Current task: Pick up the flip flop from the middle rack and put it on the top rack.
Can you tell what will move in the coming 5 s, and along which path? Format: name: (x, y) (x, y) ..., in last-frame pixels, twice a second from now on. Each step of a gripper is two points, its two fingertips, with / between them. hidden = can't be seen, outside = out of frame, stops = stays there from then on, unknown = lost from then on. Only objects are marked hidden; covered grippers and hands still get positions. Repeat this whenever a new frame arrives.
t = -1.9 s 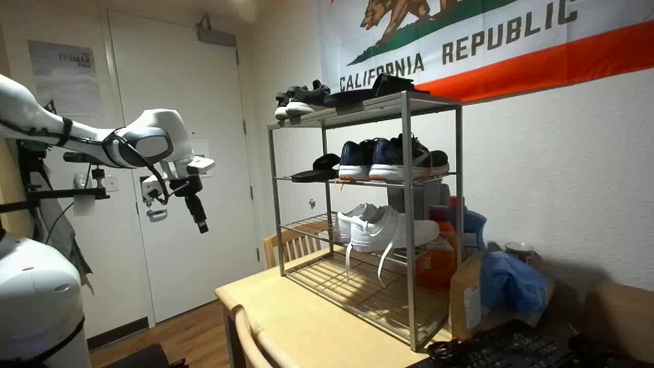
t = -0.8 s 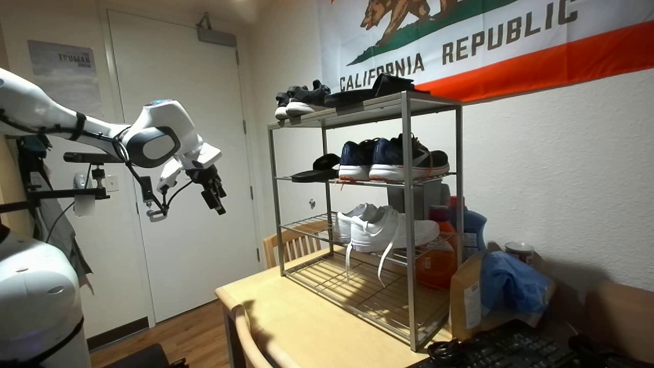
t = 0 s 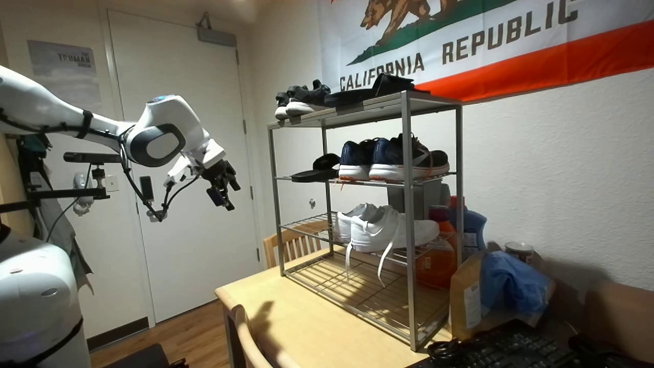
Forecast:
gripper: (233, 208)/(238, 190) (236, 198)/(244, 176) (257, 178)/(265, 152) (270, 179)/(277, 152) (281, 190)/(287, 163) (290, 191)/(296, 164) (287, 181)/(291, 155) (293, 186)/(298, 161) (302, 185)/(307, 163) (304, 177)/(305, 169) (291, 165)/(292, 159)

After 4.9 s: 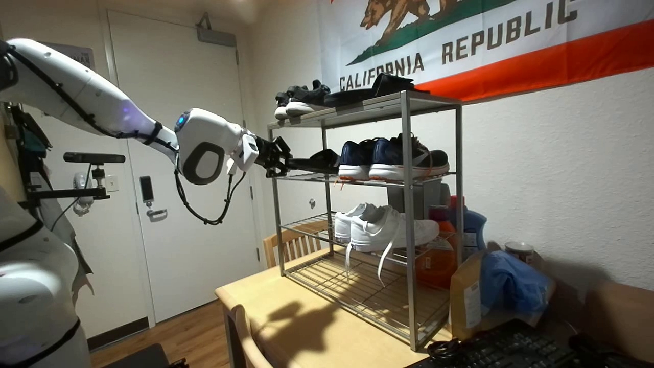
black flip flop with white stripes: (314, 163) (300, 155) (287, 148) (277, 142) (266, 140) (252, 138) (237, 139) (226, 132) (218, 114) (210, 85) (224, 67)
gripper: (296, 169)/(297, 163) (277, 157)/(278, 151) (261, 152)/(261, 145) (250, 145)/(250, 139) (239, 143)/(239, 136) (226, 138)/(225, 132) (211, 141)/(210, 136) (202, 136)/(201, 130) (193, 119)/(191, 113) (184, 94)/(181, 87) (195, 82)/(192, 74)

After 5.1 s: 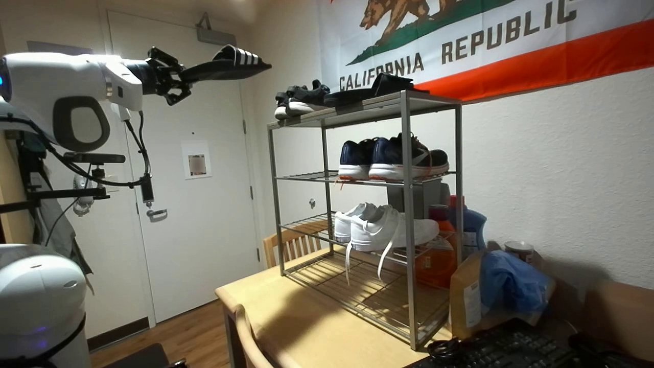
black flip flop with white stripes: (226, 64) (250, 66) (273, 67) (291, 70) (292, 79) (285, 88) (285, 88) (294, 88) (303, 88) (314, 79) (320, 82)
gripper: (199, 80)/(196, 72) (214, 72)/(211, 63) (230, 73)/(229, 64) (257, 87)/(257, 78) (258, 90)/(258, 82) (252, 102)/(252, 94) (253, 98)/(253, 90) (264, 100)/(264, 91) (274, 98)/(274, 89) (282, 89)/(283, 81) (293, 94)/(294, 86)

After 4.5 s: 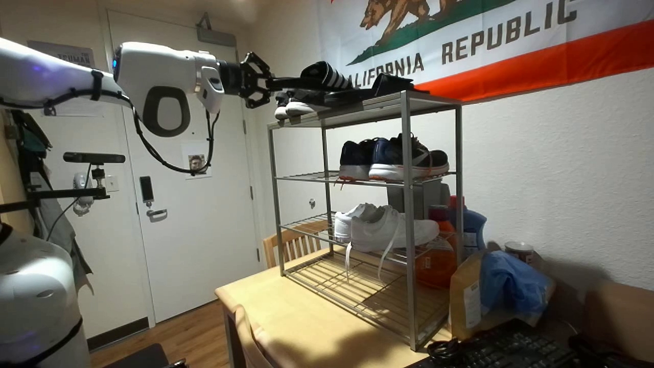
black flip flop with white stripes: (314, 79) (319, 82) (325, 85) (330, 88) (334, 89) (338, 90) (341, 90) (340, 93) (342, 95) (349, 93) (356, 92)
black flip flop: (376, 90) (376, 90) (376, 90) (376, 90) (379, 89) (383, 89) (384, 89) (384, 89) (384, 89) (389, 88) (393, 88)
gripper: (282, 89)/(282, 81) (293, 94)/(293, 86) (300, 95)/(301, 87) (303, 95)/(304, 87) (305, 94)/(306, 87) (310, 98)/(311, 90) (314, 98)/(316, 90) (313, 103)/(314, 96) (314, 106)/(316, 99) (325, 100)/(327, 93) (330, 102)/(332, 95)

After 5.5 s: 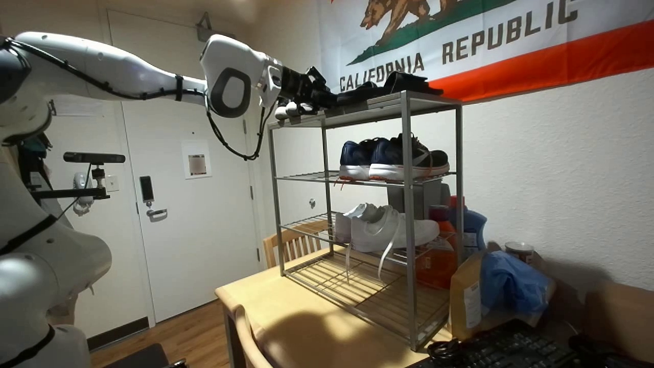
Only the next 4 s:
gripper: (331, 108)/(334, 97) (327, 107)/(333, 80) (321, 102)/(328, 73) (309, 113)/(316, 84) (297, 125)/(304, 97) (289, 157)/(301, 134) (271, 181)/(283, 164) (248, 193)/(259, 183) (268, 216)/(277, 211)

